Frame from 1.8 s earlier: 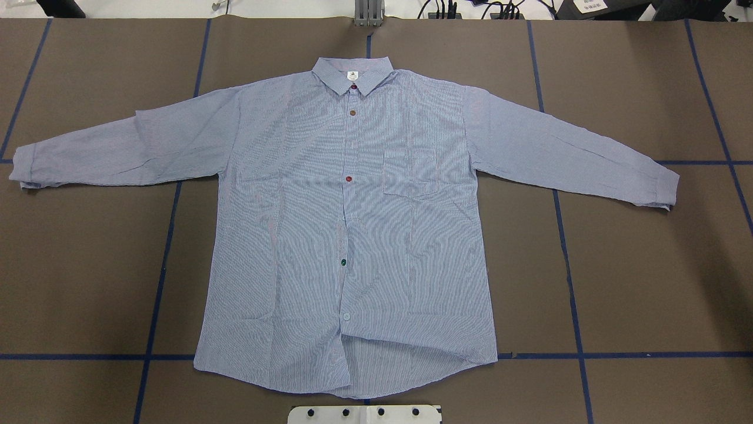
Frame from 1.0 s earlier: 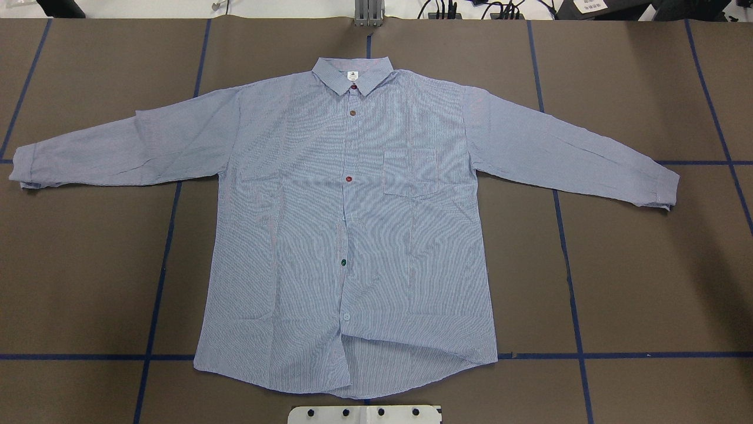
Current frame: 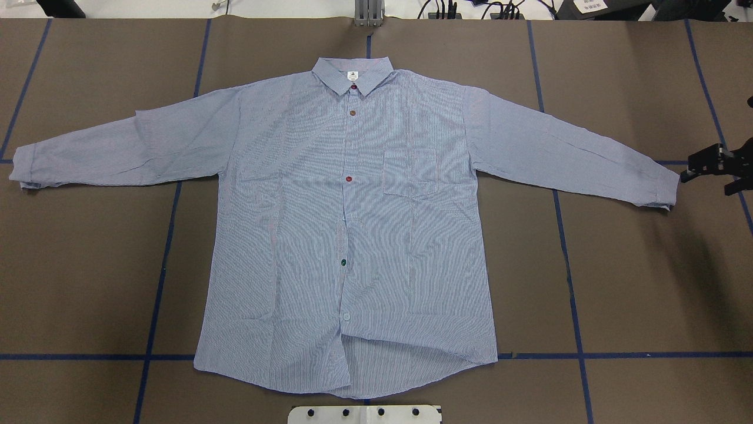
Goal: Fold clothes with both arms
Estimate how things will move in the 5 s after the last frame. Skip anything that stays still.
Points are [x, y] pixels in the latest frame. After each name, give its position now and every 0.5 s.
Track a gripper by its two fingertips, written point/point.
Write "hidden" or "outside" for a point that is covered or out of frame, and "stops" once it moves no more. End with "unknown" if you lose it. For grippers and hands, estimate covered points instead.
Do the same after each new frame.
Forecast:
blue striped shirt: [345, 214] [345, 214] [345, 214] [345, 214] [345, 214] [345, 214] [345, 214] [344, 214] [343, 214] [335, 215] [325, 218]
robot's right gripper: [674, 182]/[714, 196] [657, 186]/[692, 206] [640, 196]/[672, 216] [652, 202]/[682, 221] [662, 199]/[689, 217] [655, 192]/[681, 210] [654, 192]/[678, 209] [660, 197]/[663, 200] [657, 180]/[657, 180] [565, 120]/[566, 120] [443, 93]/[444, 93]

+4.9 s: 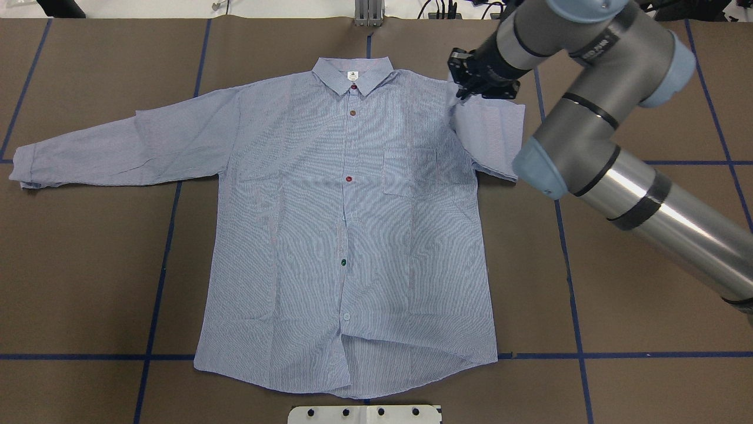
robot's left gripper: outside outside outside outside outside outside outside/[24, 125] outside/[20, 150] [1, 151]/[24, 152] [4, 153]/[25, 153] [11, 155]/[30, 155]
robot's right gripper: [463, 96]/[464, 96] [350, 101]/[351, 101] [304, 118]/[304, 119] [287, 115]/[306, 123] [276, 91]/[320, 115] [377, 98]/[417, 124] [426, 113]/[466, 140] [433, 119]/[472, 146] stops

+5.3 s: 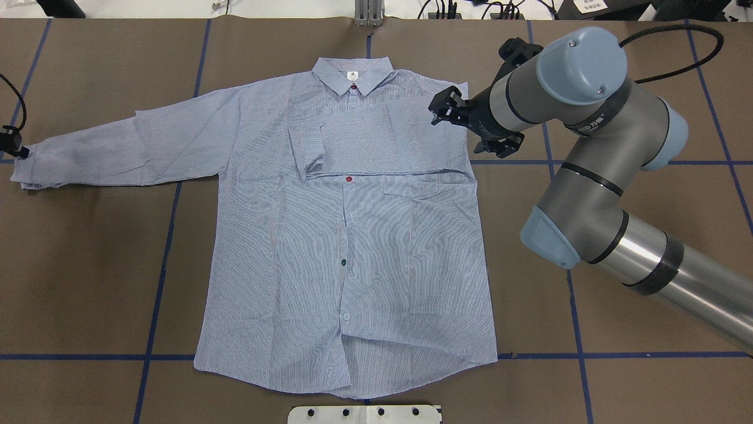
blue striped shirt: [319, 221] [319, 221] [325, 222] [334, 224] [343, 228] stops
robot's left gripper: [16, 156]/[26, 157] [26, 150]/[27, 150] [59, 118]/[59, 118] [171, 94]/[172, 94] [320, 104]/[321, 103] [389, 102]/[389, 102] [407, 111]/[407, 110] [408, 123]/[420, 111] [373, 136]/[408, 102] [304, 160]/[339, 132] [294, 163]/[329, 135]
robot's right gripper: [436, 122]/[475, 148] [434, 122]/[473, 147] [458, 124]/[497, 150] [509, 125]/[549, 147] [538, 125]/[579, 146] [540, 122]/[581, 144] [538, 121]/[579, 142] [540, 122]/[581, 144] [503, 164]/[541, 192] [475, 271]/[512, 301] [467, 329]/[498, 361]

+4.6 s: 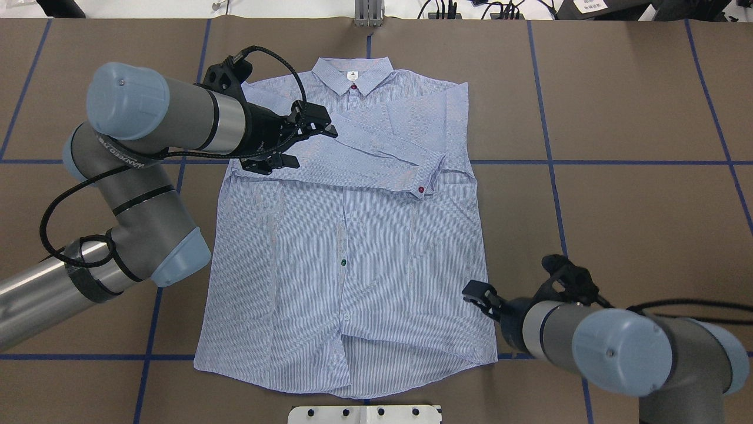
robot's left gripper: [299, 161]/[334, 133] [293, 163]/[327, 136] [292, 164]/[326, 136] [292, 164]/[326, 136] [292, 164]/[326, 136] [292, 164]/[326, 136] [283, 167]/[317, 139] [242, 188]/[275, 161] [195, 264]/[231, 242] [180, 336]/[218, 313] [185, 361]/[220, 339]
robot's right gripper: [469, 294]/[505, 326] [469, 333]/[499, 365] [471, 339]/[500, 369] [475, 341]/[503, 370] [477, 343]/[500, 367] [484, 349]/[494, 359] [487, 355]/[487, 355] [490, 357]/[490, 357] [495, 361]/[495, 361] stops

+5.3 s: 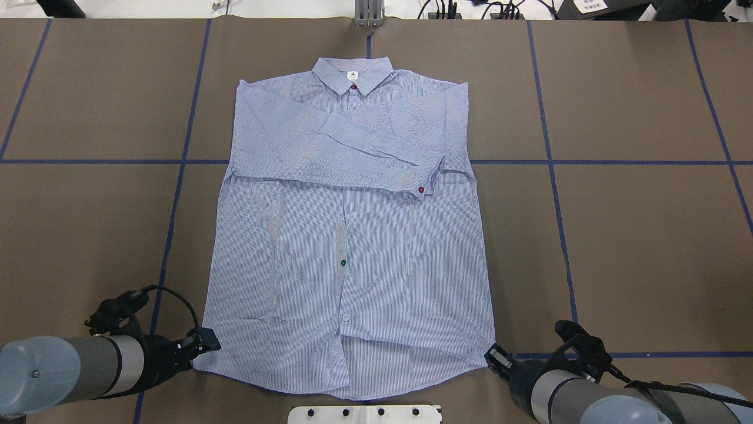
blue striped shirt: [348, 231] [348, 231] [348, 233] [351, 246] [354, 255] [354, 222] [353, 196] [351, 173] [349, 168] [346, 166] [342, 156]
robot's left gripper: [189, 364]/[219, 344] [197, 366]/[217, 352] [211, 361]/[212, 360] [202, 369]/[203, 368] [199, 373]/[200, 372] [213, 286]/[214, 286] [209, 194]/[210, 194] [192, 151]/[193, 150] [208, 125]/[209, 125] [216, 109]/[217, 109] [227, 93]/[228, 92]
robot's right gripper: [494, 364]/[494, 364] [493, 364]/[493, 364] [493, 365]/[493, 365] [508, 376]/[508, 376] [527, 366]/[527, 366] [507, 294]/[507, 294] [505, 207]/[505, 207] [505, 151]/[505, 151] [496, 126]/[496, 126] [489, 113]/[489, 113] [482, 107]/[482, 107]

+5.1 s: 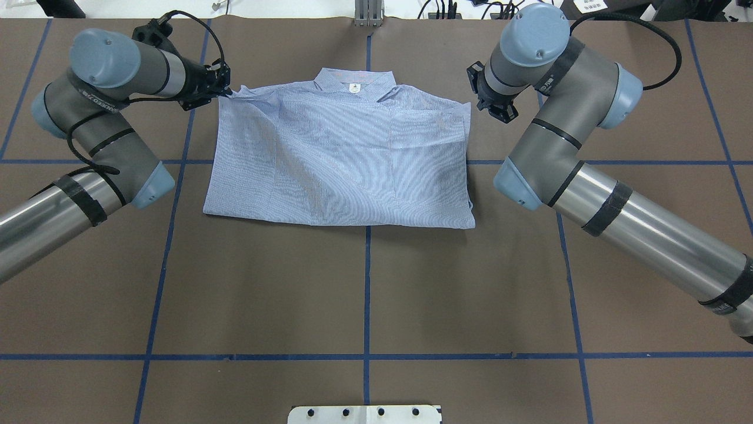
robot's left gripper: [228, 92]/[229, 91] [209, 74]/[227, 59] [172, 56]/[201, 27] [156, 60]/[188, 36] [153, 63]/[186, 39] [153, 65]/[186, 42] stops
robot's right gripper: [482, 107]/[482, 107] [476, 104]/[477, 104] [457, 136]/[470, 152] [449, 177]/[478, 211] [443, 193]/[470, 227] [454, 204]/[480, 237] [462, 218]/[476, 235] [485, 242]/[485, 242] [485, 291]/[485, 291] [473, 246]/[480, 256] [463, 224]/[484, 256]

